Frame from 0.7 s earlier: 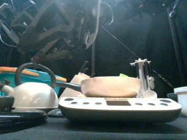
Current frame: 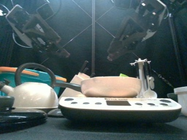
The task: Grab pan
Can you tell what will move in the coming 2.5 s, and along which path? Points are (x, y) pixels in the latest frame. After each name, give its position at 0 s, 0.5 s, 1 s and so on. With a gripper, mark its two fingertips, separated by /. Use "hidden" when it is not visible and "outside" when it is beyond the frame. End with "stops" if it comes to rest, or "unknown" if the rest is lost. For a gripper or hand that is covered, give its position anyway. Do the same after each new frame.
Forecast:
beige frying pan: (108, 87) (108, 87) (108, 87) (107, 86) (103, 84) (95, 83)
left gripper: (70, 55)/(67, 57) (85, 77)/(83, 79) (93, 78)/(83, 82) (91, 83)/(78, 88) (89, 87)/(77, 90) (85, 89)/(76, 90)
right gripper: (108, 58)/(111, 61) (122, 68)/(125, 70) (130, 70)/(132, 72) (131, 72)/(134, 73) (132, 73)/(135, 75) (132, 74)/(135, 75)

